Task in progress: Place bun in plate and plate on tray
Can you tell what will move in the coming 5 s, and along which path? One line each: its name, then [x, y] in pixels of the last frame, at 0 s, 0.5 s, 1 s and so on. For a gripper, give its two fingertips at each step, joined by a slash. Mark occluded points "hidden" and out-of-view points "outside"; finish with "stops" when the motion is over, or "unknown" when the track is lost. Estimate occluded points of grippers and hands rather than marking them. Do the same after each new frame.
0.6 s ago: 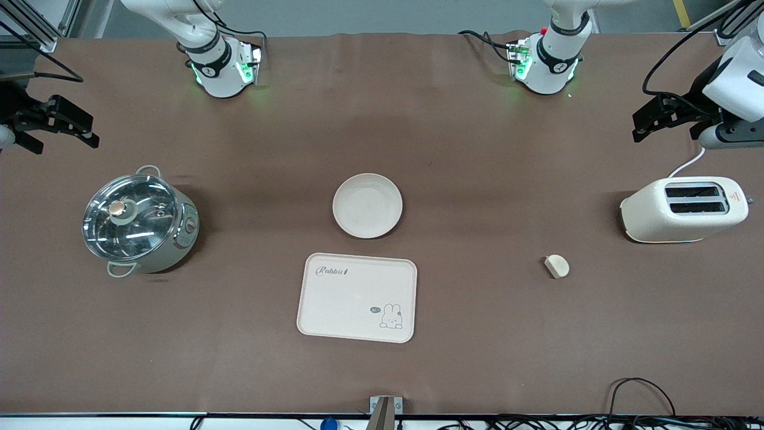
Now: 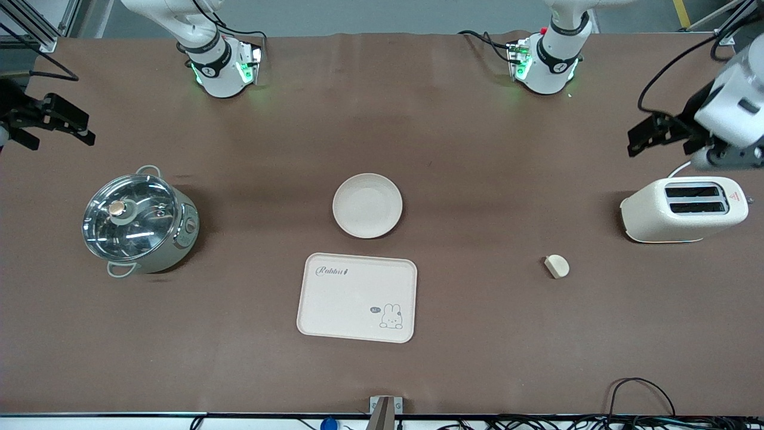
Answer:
robot's left gripper: [631, 153]/[682, 151] [594, 239]/[633, 231] [563, 272]/[594, 259] [546, 277]/[572, 262] [546, 270]/[561, 261] [526, 267]/[534, 261] [419, 228]/[428, 222] [367, 211]/[377, 206] [354, 220]/[377, 207] [401, 237]/[433, 219] [535, 252]/[575, 238]
robot's right gripper: [40, 145]/[92, 141] [48, 139]/[99, 135] [36, 132]/[88, 127] [35, 131]/[87, 127] [69, 140]/[115, 134] [175, 182]/[209, 176] [259, 197]/[287, 195] [303, 210]/[328, 212] [315, 212]/[334, 213] [330, 207]/[345, 207] [338, 207]/[340, 207]

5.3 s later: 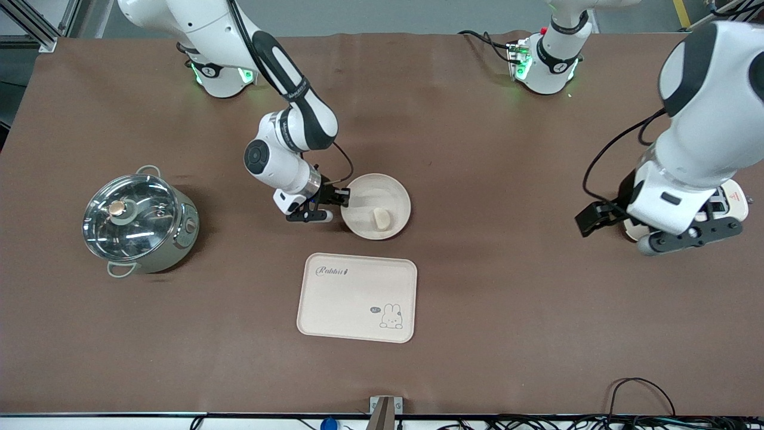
small white bun: [381, 219] [381, 229] [375, 274] [362, 307] [355, 309] stops
round cream plate: [376, 207] [376, 216] [374, 260] [360, 291] [352, 294] stops
robot's left gripper: [584, 232]/[629, 222] [625, 207]/[676, 200] [631, 186]/[683, 180] [628, 186]/[679, 180] [637, 171]/[690, 167] [635, 152]/[687, 150] stops
robot's right gripper: [344, 204]/[346, 204] [349, 205]/[350, 205] [343, 253]/[344, 253] [330, 281]/[331, 281] [322, 284]/[324, 284] [314, 284]/[331, 289] [310, 277]/[329, 283] [293, 256]/[317, 260] [192, 223]/[227, 219] [67, 193]/[112, 191] outside/[58, 154]

